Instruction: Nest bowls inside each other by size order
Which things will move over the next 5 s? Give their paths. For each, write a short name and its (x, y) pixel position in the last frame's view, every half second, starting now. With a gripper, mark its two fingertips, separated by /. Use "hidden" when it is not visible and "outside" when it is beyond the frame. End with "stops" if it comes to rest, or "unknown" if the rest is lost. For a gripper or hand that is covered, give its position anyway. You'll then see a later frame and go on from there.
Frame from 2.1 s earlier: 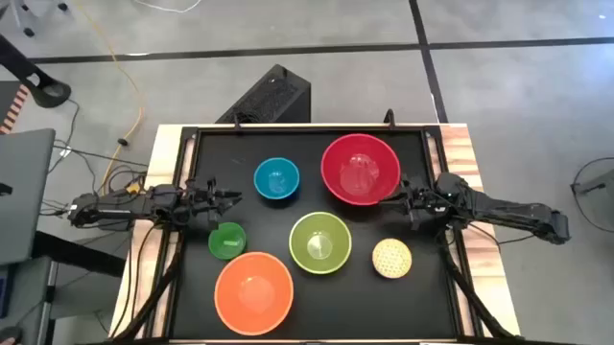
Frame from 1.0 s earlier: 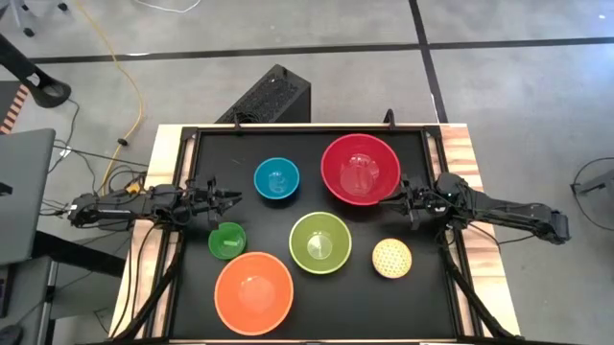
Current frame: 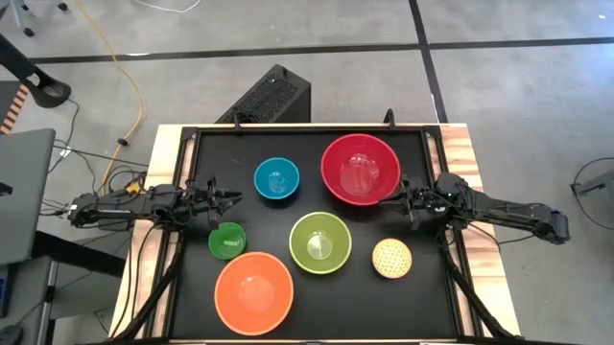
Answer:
orange bowl: (253, 293) (253, 293) (253, 293) (253, 293) (253, 293) (253, 293) (253, 293) (253, 293) (257, 294) (268, 288) (299, 245)
left gripper: (242, 198)/(242, 194) (242, 198)/(242, 194) (242, 198)/(242, 195) (241, 203)/(241, 199) (241, 207)/(241, 203) (241, 211)/(241, 206) (242, 213)/(242, 206) stops
right gripper: (379, 204)/(379, 200) (379, 202)/(379, 198) (381, 189)/(381, 185) (340, 195)/(341, 191) (300, 202)/(301, 197) (268, 212)/(269, 205) (267, 235)/(271, 226) (266, 257)/(273, 246) (267, 271)/(274, 261) (277, 262)/(282, 257) (313, 222)/(319, 219)

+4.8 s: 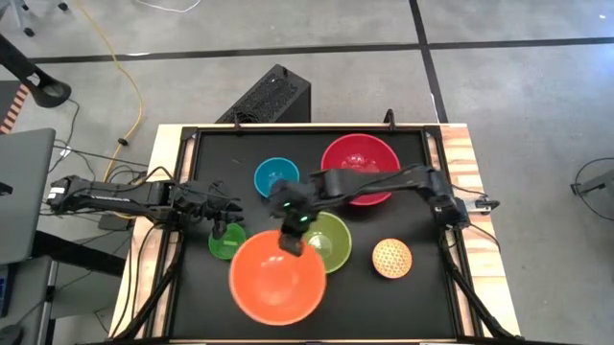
orange bowl: (277, 278) (331, 196) (355, 163) (356, 167) stops
lime green bowl: (320, 242) (320, 242) (320, 242) (320, 242) (320, 242) (320, 242) (320, 242) (320, 242) (320, 242) (325, 227) (331, 207)
left gripper: (244, 218)/(243, 209) (245, 210)/(243, 202) (246, 205)/(243, 198) (246, 204)/(243, 199) (247, 207)/(243, 201) stops
right gripper: (289, 249)/(295, 245) (349, 181)/(356, 179) (372, 156)/(379, 154) (368, 159)/(376, 158) (366, 163)/(375, 161) (364, 162)/(375, 159) (352, 191)/(364, 190) (343, 234)/(357, 235) (335, 246)/(350, 247) (340, 228)/(352, 229) (348, 205)/(358, 204)

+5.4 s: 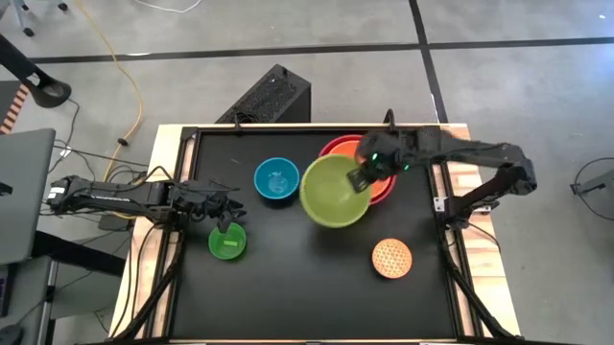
lime green bowl: (336, 191) (355, 170) stops
left gripper: (247, 212)/(244, 205) (247, 212)/(244, 205) (247, 212)/(244, 205) (247, 212)/(244, 205) (247, 212)/(244, 205) (247, 212)/(244, 205) (247, 202)/(246, 195) (248, 189)/(249, 182) (253, 177)/(261, 171) (260, 178)/(270, 173) (265, 181)/(272, 177)
right gripper: (355, 186)/(362, 185) (367, 164)/(373, 163) (368, 161)/(375, 159) (367, 161)/(375, 159) (368, 155)/(380, 154) (360, 157)/(372, 156) (355, 192)/(368, 192) (352, 235)/(364, 236) (350, 253)/(361, 254) stops

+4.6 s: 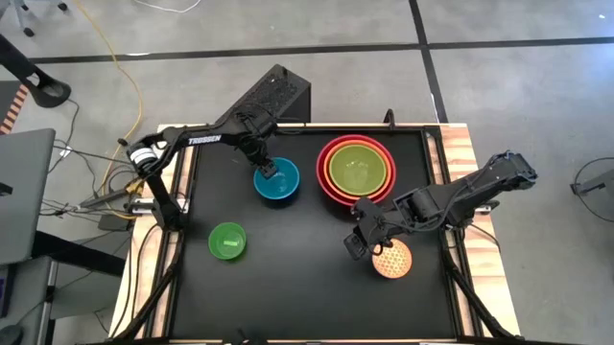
blue bowl: (276, 178) (277, 185) (277, 189) (278, 190) (283, 188) (287, 186) (323, 175) (356, 166) stops
left gripper: (262, 179)/(272, 173) (266, 181)/(272, 178) (262, 190)/(268, 186) (257, 195)/(264, 190) (252, 195)/(261, 188) (248, 195)/(258, 186) (236, 180)/(245, 172) (235, 173)/(239, 166) (247, 186)/(246, 179) (245, 191)/(243, 184) (243, 195)/(241, 188)
right gripper: (351, 256)/(363, 257) (352, 255)/(364, 256) (331, 214)/(337, 207) (316, 189)/(319, 178) (311, 188)/(315, 180) (306, 186)/(311, 182) (335, 174)/(340, 172) (363, 162)/(369, 161) (359, 169)/(366, 167) (360, 183)/(368, 183) (360, 197)/(371, 199)

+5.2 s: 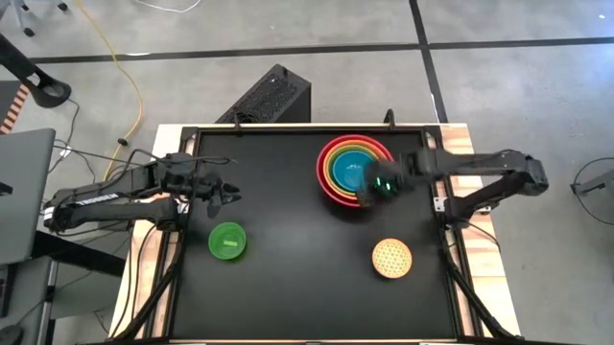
small patterned bowl: (391, 259) (391, 259) (391, 259) (390, 257) (378, 233) (361, 188) (353, 165) (353, 167) (354, 168) stops
left gripper: (242, 197)/(240, 190) (249, 199)/(247, 191) (256, 200)/(255, 193) (261, 198)/(260, 192) (263, 197)/(261, 191) (263, 202)/(261, 196) (262, 211)/(260, 204) (260, 220)/(258, 212) stops
right gripper: (361, 203)/(372, 205) (371, 224)/(382, 228) (381, 244)/(392, 252) (386, 257)/(394, 262) (382, 234)/(388, 236) (369, 189)/(374, 188) (355, 166)/(361, 163) stops

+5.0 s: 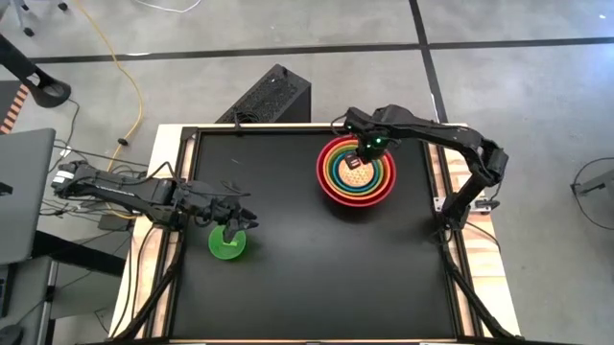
small green bowl: (227, 241) (227, 241) (238, 232) (248, 223) (259, 215) (272, 204) (285, 194) (288, 192) (300, 193) (324, 186) (342, 170)
left gripper: (259, 224)/(257, 217) (215, 245)/(230, 236) (224, 238)/(237, 230) (234, 231)/(244, 224) (244, 223)/(250, 218) (260, 211)/(266, 207) (270, 202)/(276, 198) (272, 201)/(277, 197) (264, 198)/(272, 191) (255, 186)/(261, 179) (261, 177)/(261, 171)
right gripper: (350, 166)/(362, 162) (313, 223)/(308, 208) (308, 221)/(303, 206) (303, 219)/(298, 205) (297, 218)/(293, 203) (296, 208)/(290, 195) (300, 207)/(295, 194) (301, 204)/(298, 194) (310, 201)/(307, 195) (334, 192)/(332, 186) (357, 176)/(355, 171)

